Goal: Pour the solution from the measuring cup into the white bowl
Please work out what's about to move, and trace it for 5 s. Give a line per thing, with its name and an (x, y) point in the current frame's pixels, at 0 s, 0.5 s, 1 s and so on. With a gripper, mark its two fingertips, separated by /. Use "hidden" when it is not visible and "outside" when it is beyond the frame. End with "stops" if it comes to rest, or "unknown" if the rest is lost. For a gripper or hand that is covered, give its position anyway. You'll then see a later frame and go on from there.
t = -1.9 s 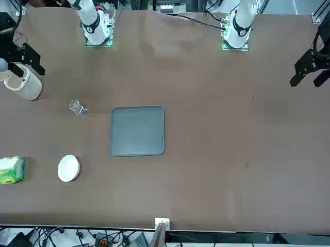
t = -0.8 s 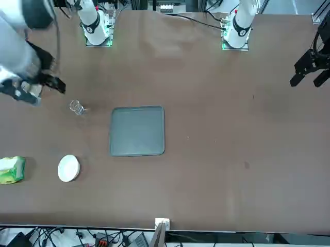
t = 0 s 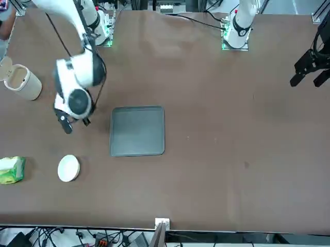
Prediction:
left gripper: (72, 122)/(88, 124) (79, 123)/(92, 129) (79, 117)/(89, 115) (77, 116)/(87, 110) (75, 114)/(84, 104) (73, 114)/(82, 100) (72, 113)/(80, 99) (71, 113)/(79, 98) (71, 112)/(78, 99) (72, 112)/(79, 100) (75, 118)/(80, 104)

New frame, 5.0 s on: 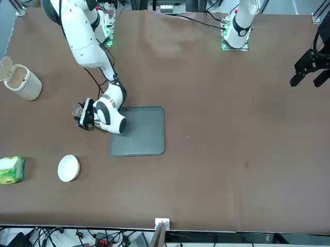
clear measuring cup: (78, 111) (77, 122) (73, 135) (72, 148) (69, 157) (66, 162) (65, 164) hidden hidden hidden hidden
left gripper: (75, 118)/(80, 104) (74, 130)/(78, 115) (70, 143)/(73, 127) (71, 157)/(74, 141) (70, 167)/(70, 151) (68, 172)/(66, 156) (70, 174)/(64, 159) (71, 175)/(65, 159) (73, 174)/(68, 157) (74, 172)/(71, 156) (75, 171)/(73, 154)

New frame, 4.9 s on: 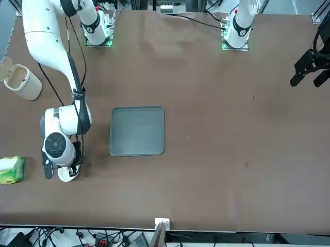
clear measuring cup: hidden (75, 157) (74, 157) (73, 157) (74, 157) (75, 157) (74, 156) (70, 155) (67, 154) stops
left gripper: (75, 171)/(73, 154) (75, 171)/(74, 154) (76, 170)/(72, 153) (75, 169)/(71, 153) (76, 169)/(72, 153) (77, 167)/(73, 153) (77, 165)/(72, 151) (74, 165)/(68, 151) (70, 164)/(64, 151) stops

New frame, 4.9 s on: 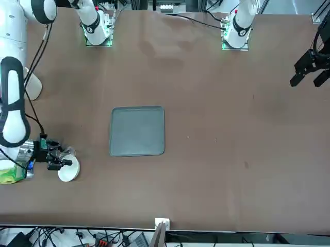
clear measuring cup: (68, 153) (64, 153) (62, 152) hidden (63, 126) (66, 121) (69, 115) (70, 112) (71, 113) stops
left gripper: (72, 163)/(65, 150) (68, 165)/(63, 150) (60, 163)/(58, 148) (51, 157)/(52, 143) (60, 135)/(65, 121) (62, 129)/(68, 115) (64, 122)/(70, 108) (66, 119)/(72, 105) (67, 121)/(73, 105) (68, 123)/(74, 106) (69, 125)/(75, 109)

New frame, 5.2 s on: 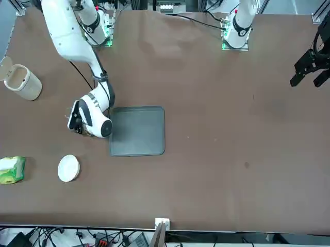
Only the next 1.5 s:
left gripper: (70, 126)/(76, 110) (74, 133)/(70, 116) (62, 126)/(62, 105) (56, 122)/(59, 99)

